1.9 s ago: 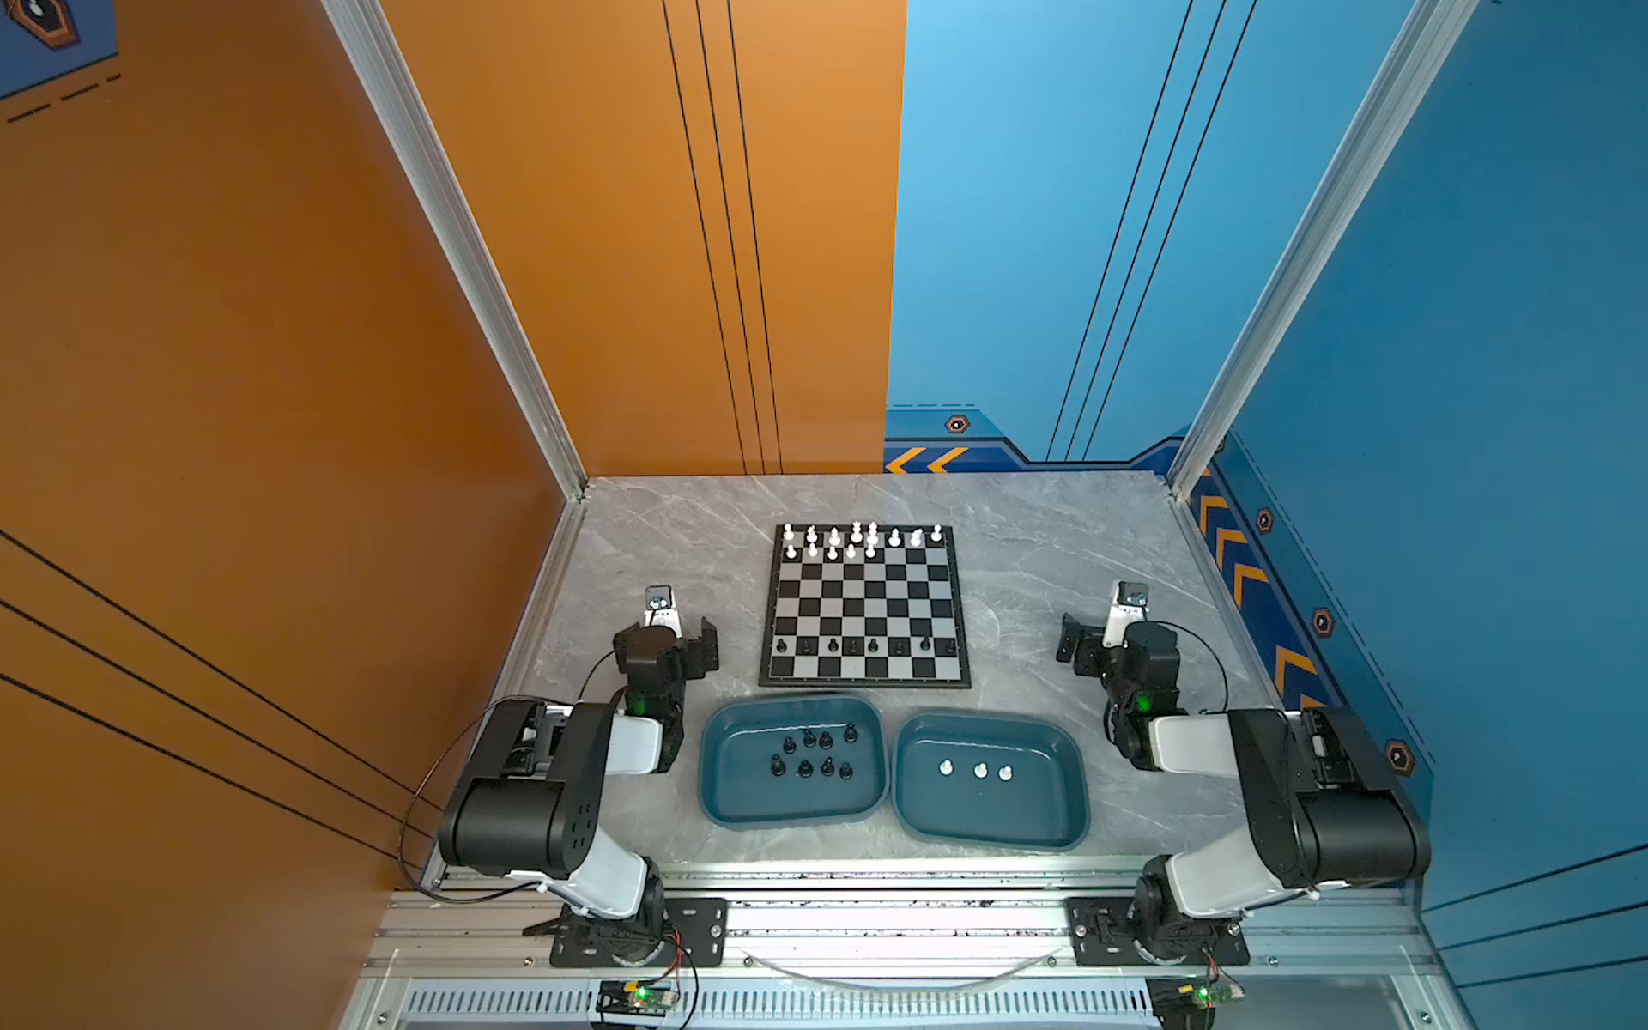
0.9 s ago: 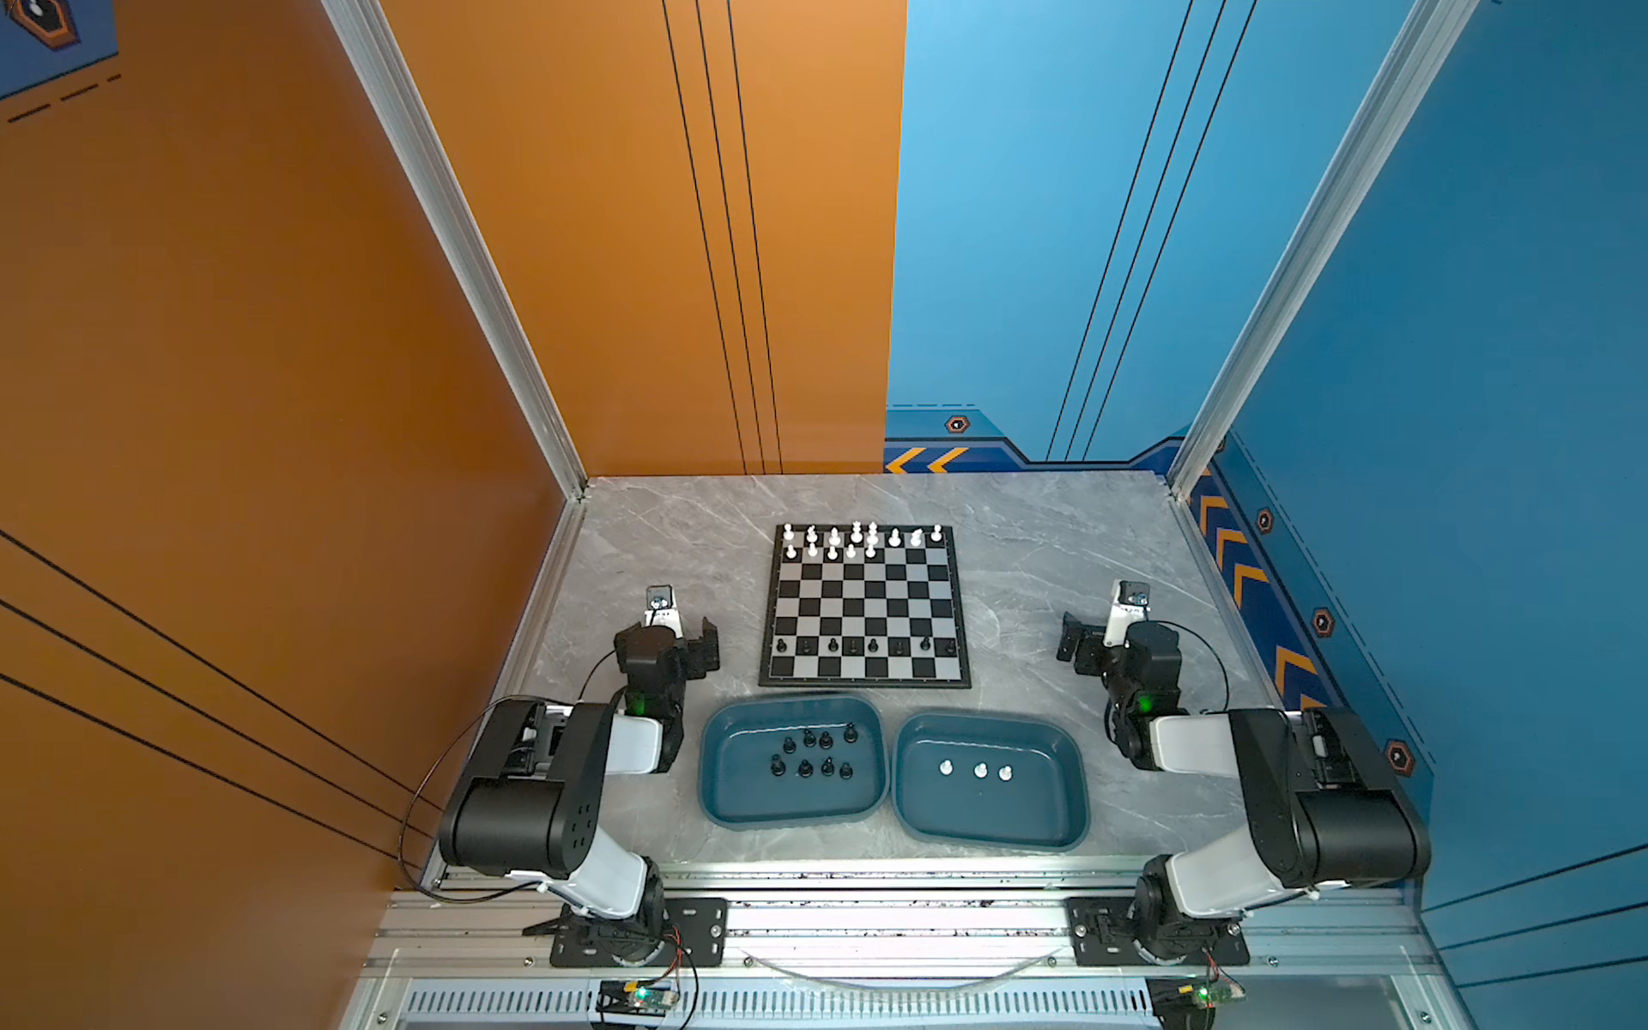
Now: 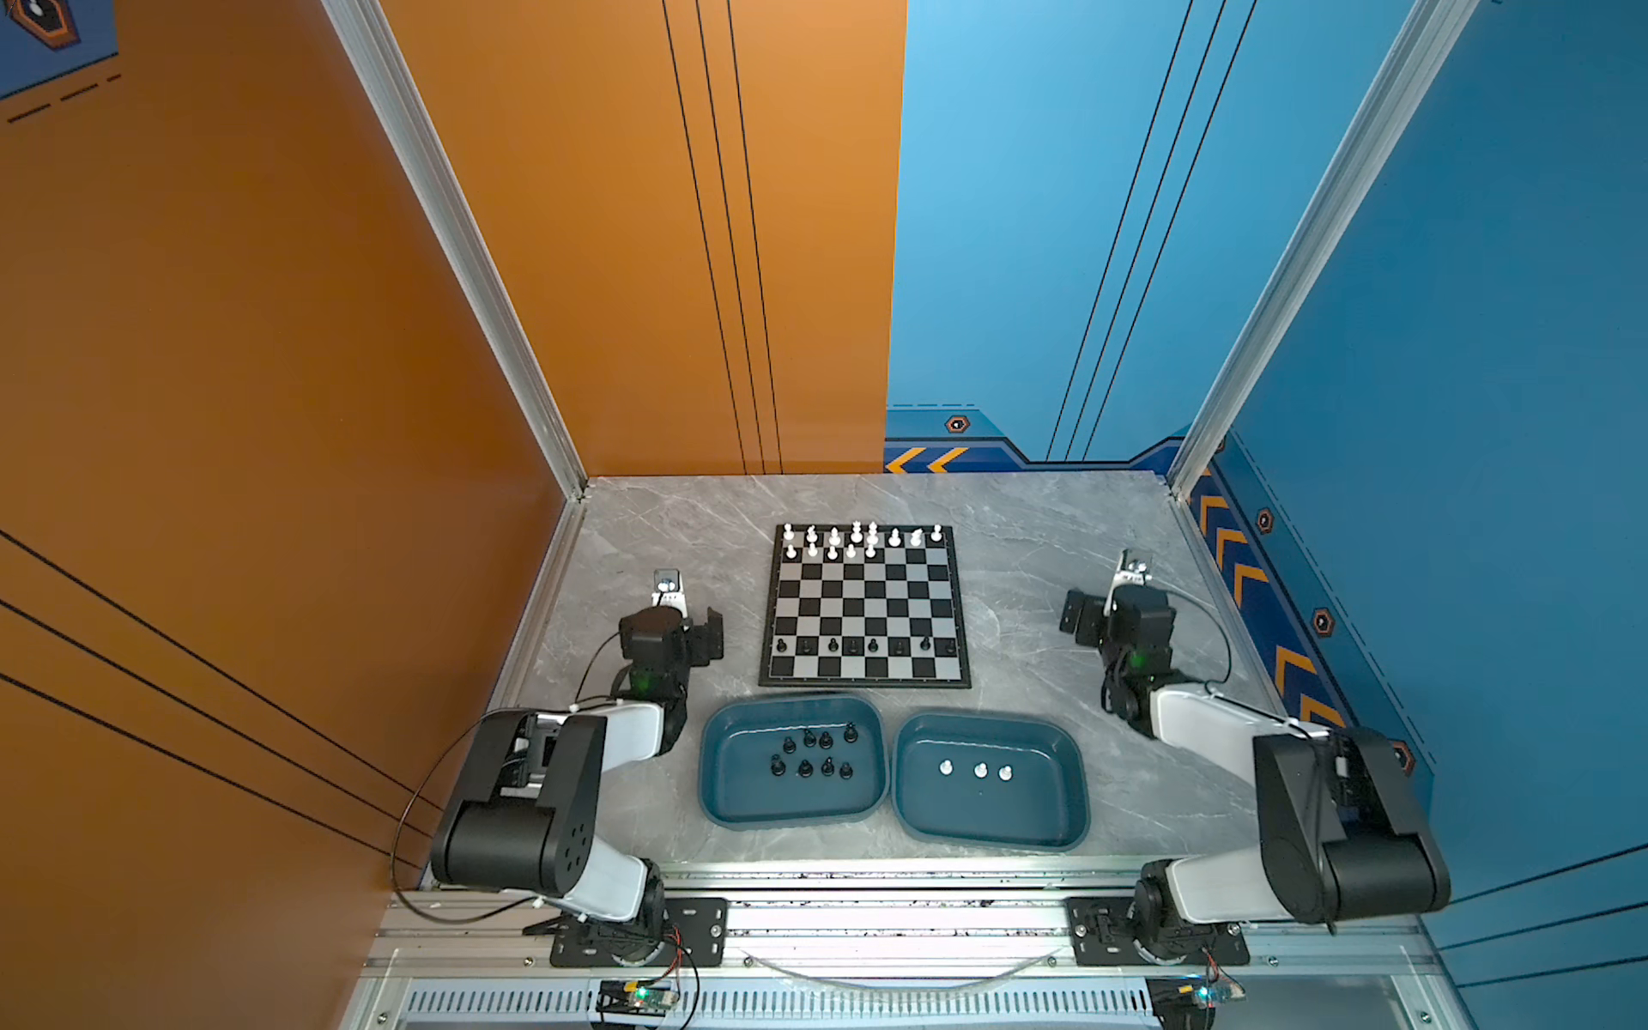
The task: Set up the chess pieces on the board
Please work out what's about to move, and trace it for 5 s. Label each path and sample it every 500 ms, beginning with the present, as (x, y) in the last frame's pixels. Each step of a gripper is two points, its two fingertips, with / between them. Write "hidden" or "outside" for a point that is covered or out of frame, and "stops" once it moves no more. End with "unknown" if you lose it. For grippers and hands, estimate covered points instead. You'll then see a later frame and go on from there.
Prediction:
robot's left gripper: (648, 612)/(709, 610) (706, 527)/(773, 541) (781, 606)/(842, 647) (803, 625)/(860, 672) (787, 623)/(846, 668) (769, 626)/(830, 667) (761, 627)/(822, 666) (757, 631)/(818, 670) (748, 632)/(809, 668) (738, 634)/(800, 668) (736, 611)/(801, 638)
robot's right gripper: (1078, 590)/(1144, 602) (1061, 593)/(1133, 601) (1070, 713)/(1126, 724) (1043, 759)/(1083, 767) (1008, 763)/(1034, 766) (1000, 767)/(1020, 770) (999, 771)/(1016, 773) (999, 774)/(1011, 775) (997, 773)/(1003, 773) (999, 732)/(1004, 733) (967, 655)/(972, 655)

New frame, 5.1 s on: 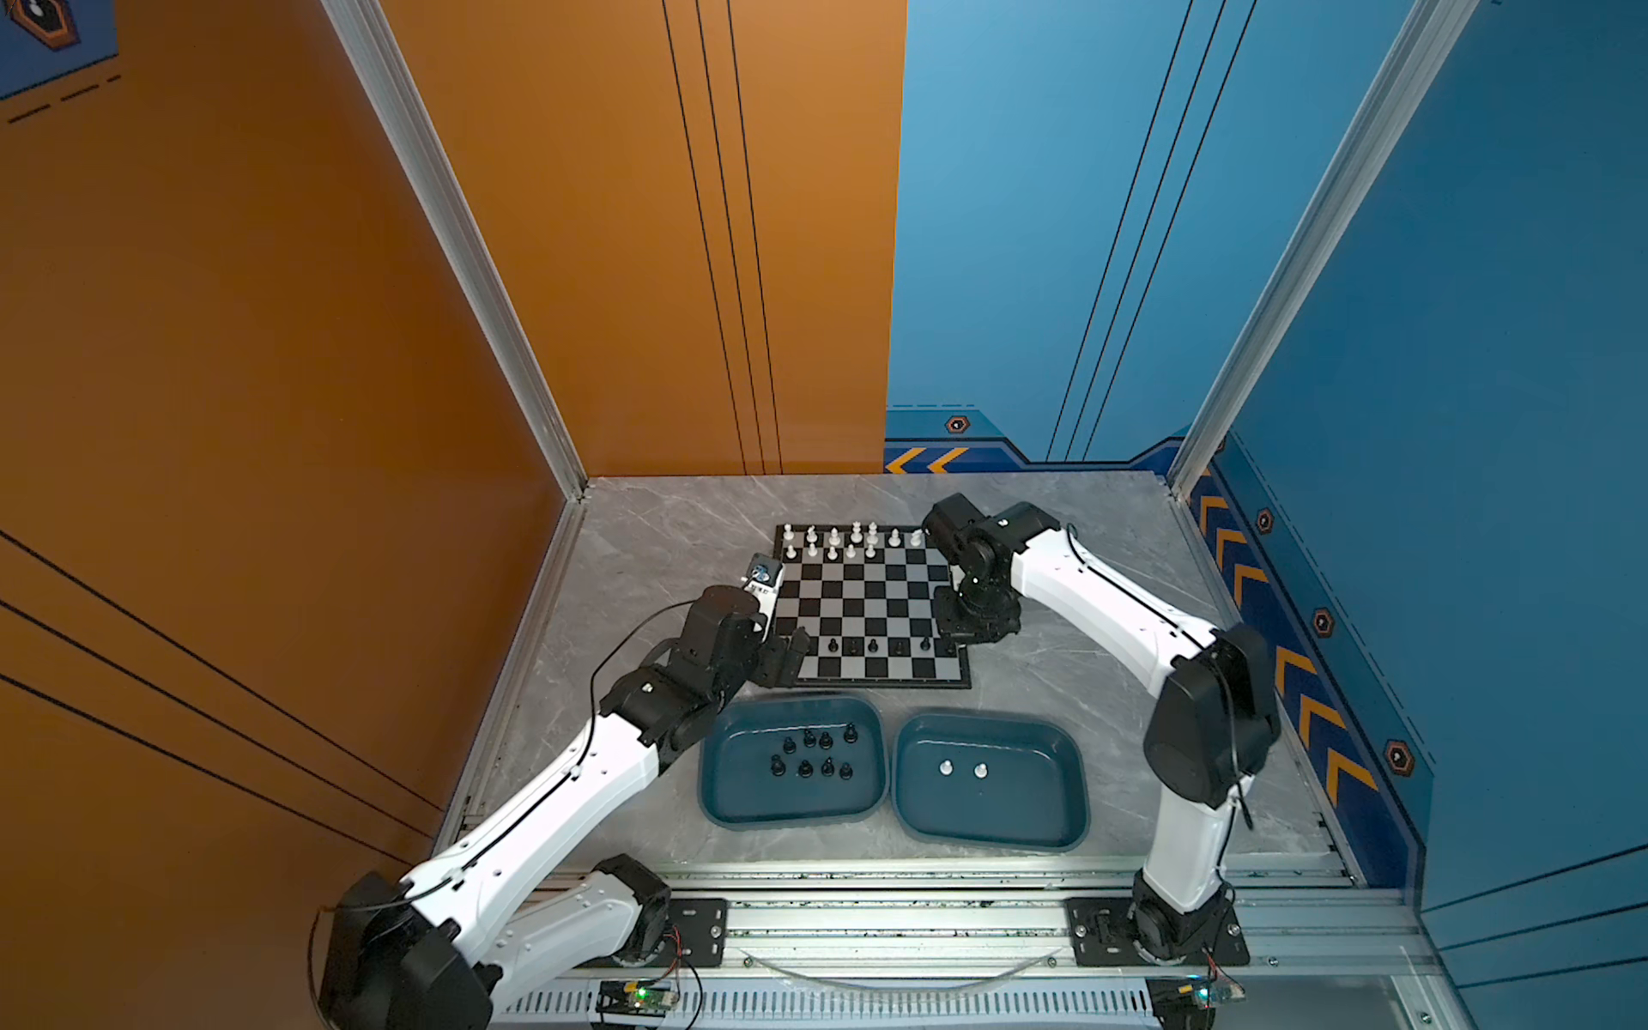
robot's left gripper: (737, 606)/(801, 631) (756, 564)/(816, 583) (748, 556)/(808, 571) (744, 553)/(804, 568) (742, 555)/(802, 569) (745, 546)/(805, 560) (746, 545)/(805, 559) (746, 543)/(806, 557) (778, 585)/(837, 613) (762, 671)/(824, 706) (764, 680)/(824, 715)
robot's right gripper: (960, 640)/(965, 640) (938, 578)/(942, 578) (950, 567)/(955, 567) (941, 566)/(946, 567) (934, 558)/(941, 560) (932, 555)/(941, 557) (925, 551)/(946, 556) (936, 513)/(969, 523) (952, 595)/(981, 595) (963, 741)/(990, 738) (968, 761)/(992, 760)

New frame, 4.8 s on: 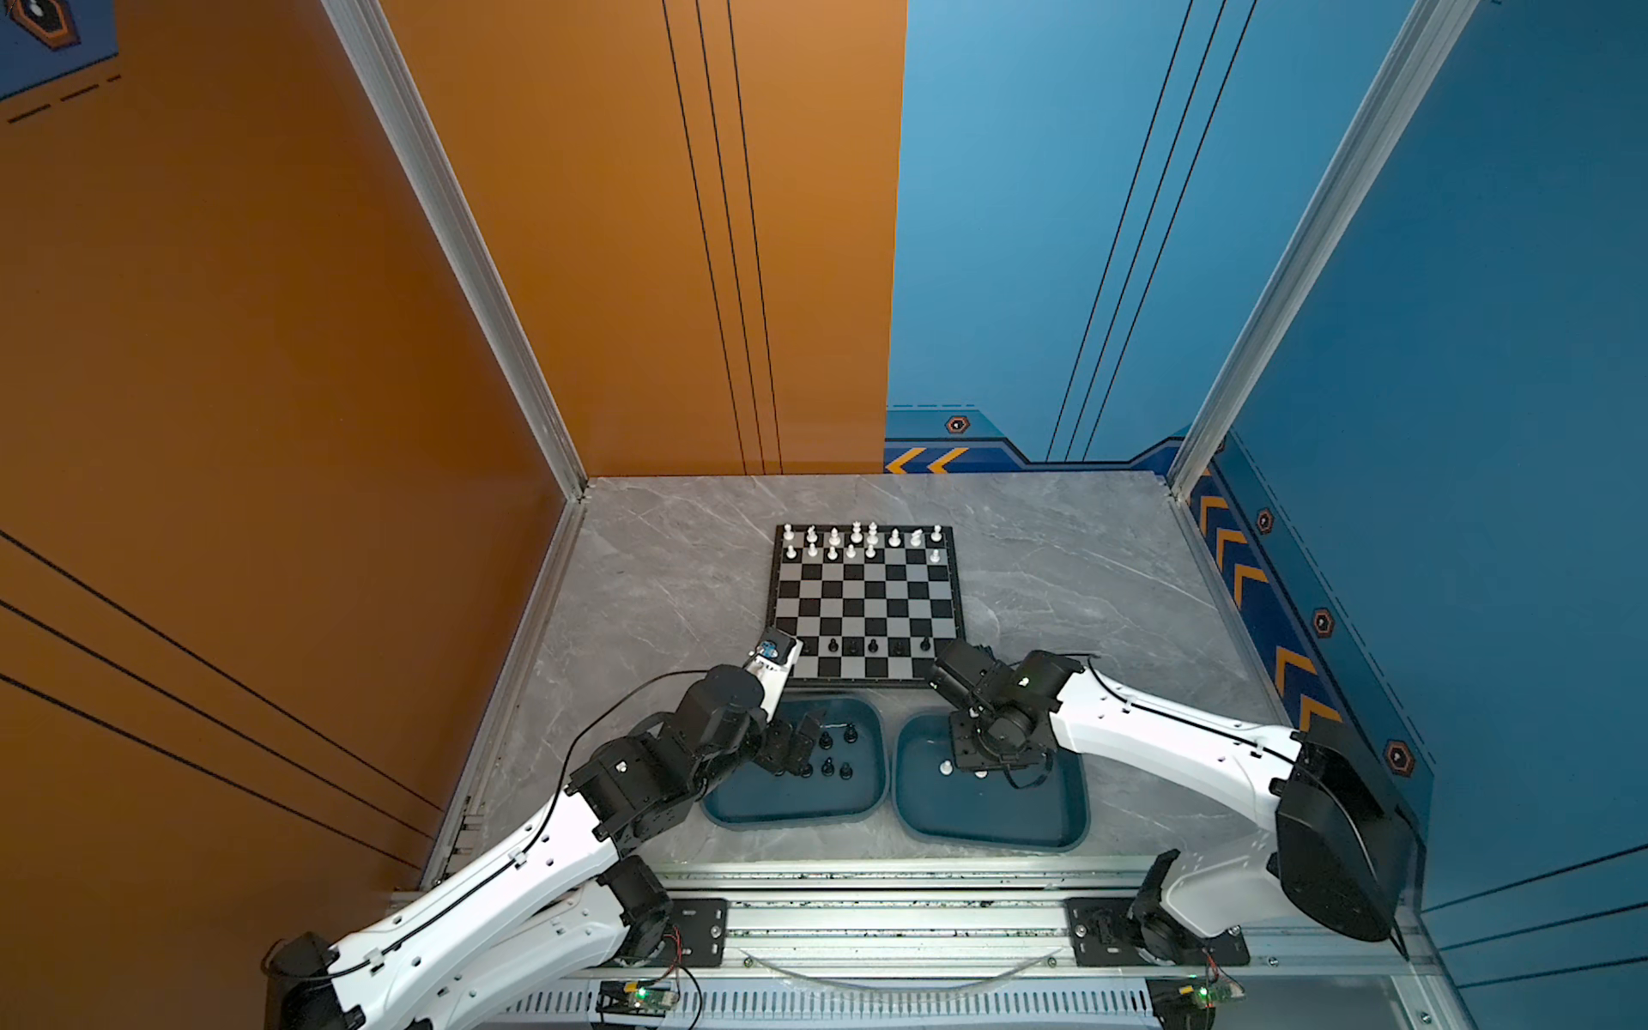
white pawn: (981, 770) hidden hidden hidden hidden hidden hidden (914, 581) (914, 575) stops
robot's left gripper: (763, 679)/(824, 714) (763, 680)/(824, 715) (764, 681)/(824, 715) (764, 677)/(824, 712) (765, 674)/(825, 708) (754, 640)/(815, 667) (746, 601)/(807, 622) (759, 564)/(818, 582) (753, 543)/(811, 559) stops
robot's right gripper: (965, 755)/(991, 753) (967, 771)/(989, 770) (968, 766)/(986, 767) (973, 769)/(983, 769) (981, 761)/(987, 761) (958, 666)/(963, 666) (921, 596)/(926, 596) (913, 575)/(918, 575) (912, 569)/(916, 569) (916, 561)/(921, 561) (911, 555)/(917, 556)

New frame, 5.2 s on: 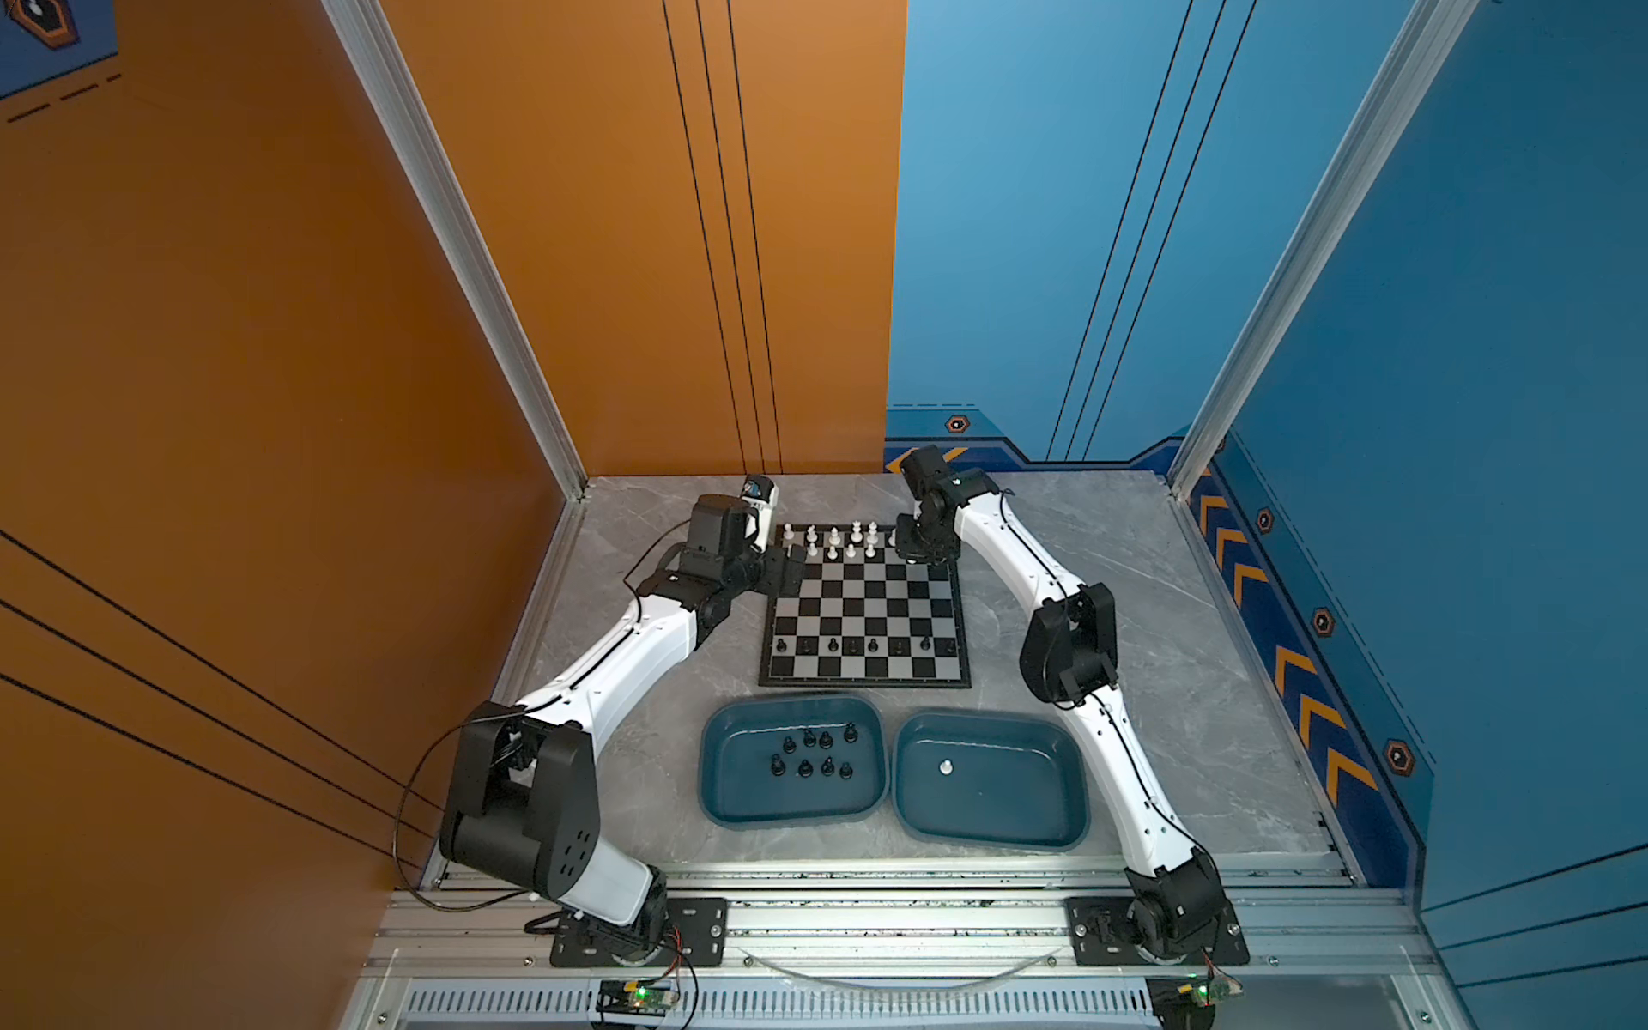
robot's left gripper: (746, 540)/(804, 554) (747, 535)/(805, 549) (748, 536)/(806, 550) (746, 535)/(805, 549) (757, 610)/(819, 635) (767, 665)/(831, 696) (752, 689)/(817, 719) stops
robot's right gripper: (910, 555)/(917, 555) (904, 554)/(921, 556) (900, 548)/(921, 551) (891, 513)/(919, 516) (928, 581)/(956, 578) (954, 736)/(976, 731) (944, 757)/(962, 754) (933, 765)/(951, 762) (937, 766)/(951, 764) (943, 768)/(950, 767) (950, 758)/(954, 757)

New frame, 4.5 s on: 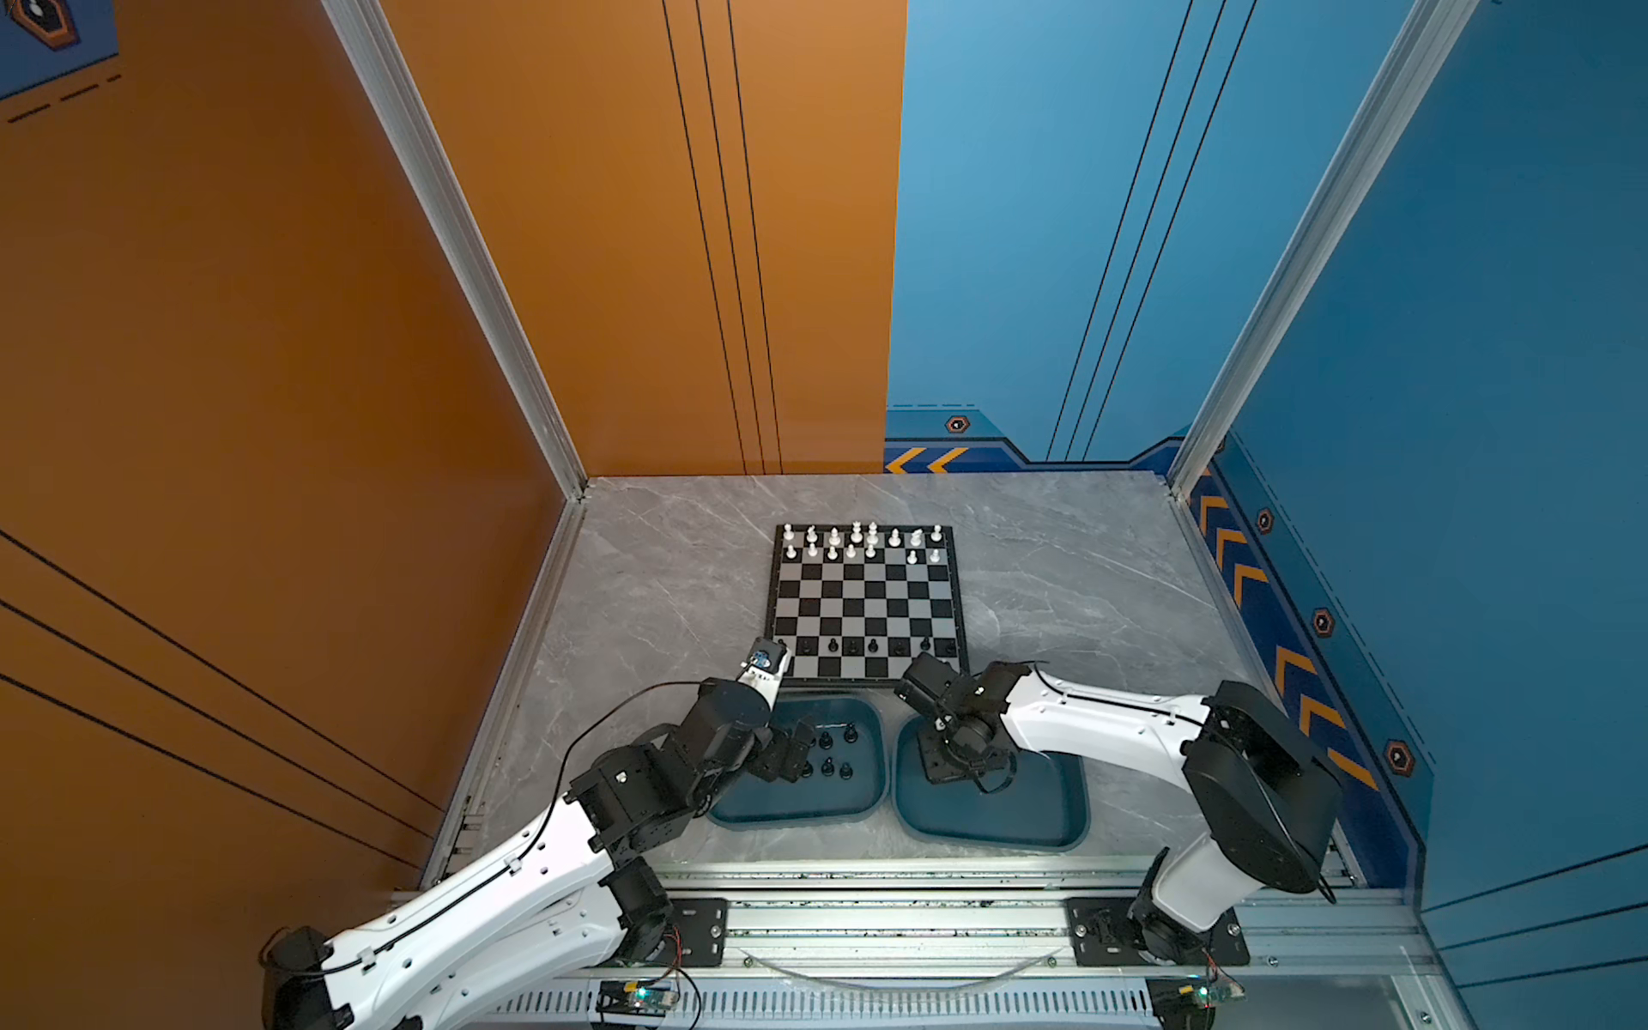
robot's left gripper: (747, 688)/(812, 718) (751, 681)/(815, 711) (743, 657)/(808, 681) (769, 570)/(828, 587) (774, 548)/(831, 561) stops
robot's right gripper: (943, 768)/(950, 767) (950, 758)/(954, 757) (955, 664)/(960, 664) (907, 579)/(911, 579) (894, 575)/(898, 575) (898, 567)/(902, 567) (893, 565)/(898, 565) (888, 557)/(894, 557) stops

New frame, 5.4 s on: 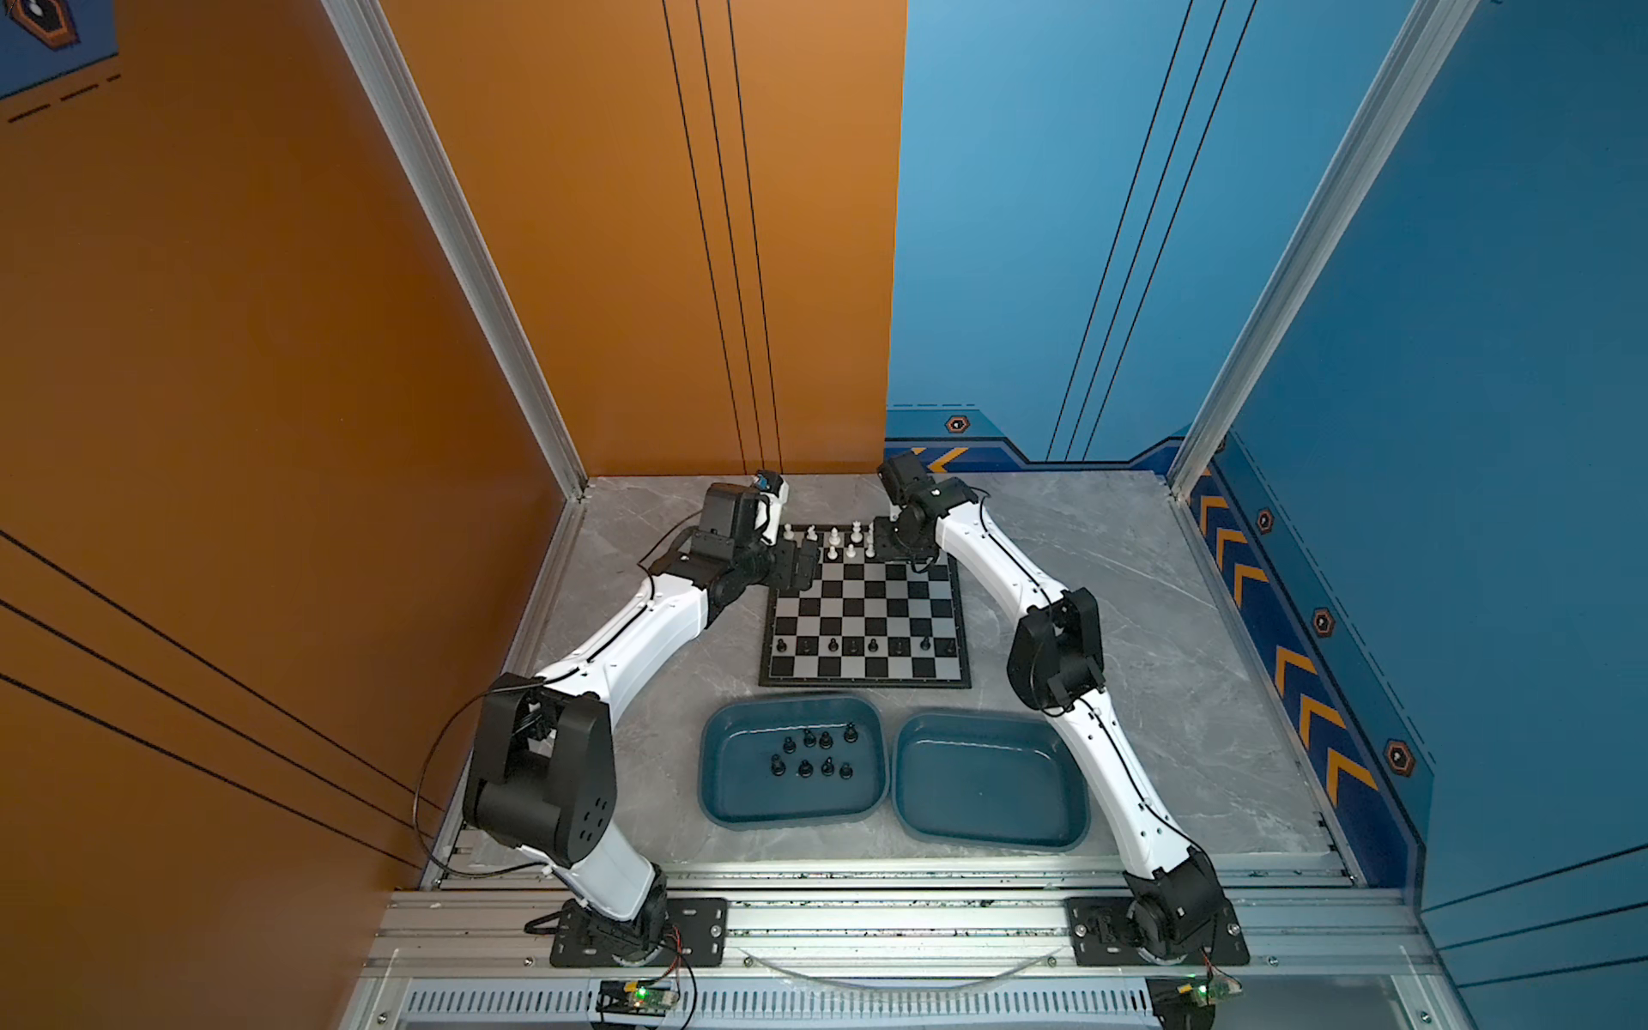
robot's left gripper: (761, 544)/(818, 555) (756, 534)/(814, 546) (728, 617)/(795, 633) (714, 684)/(779, 695) (739, 698)/(798, 713) (820, 679)/(873, 698) (837, 690)/(886, 711) (757, 718)/(803, 719) (757, 749)/(791, 747) (757, 763)/(785, 760) (758, 767)/(783, 765)
robot's right gripper: (882, 550)/(900, 550) (880, 520)/(906, 519) (885, 520)/(923, 513) (906, 620)/(976, 606) (892, 634)/(967, 621) (991, 631)/(1065, 633) (988, 623)/(1060, 627) (934, 606)/(1002, 606) (929, 607)/(997, 605) (931, 616)/(998, 613) (934, 624)/(1001, 621)

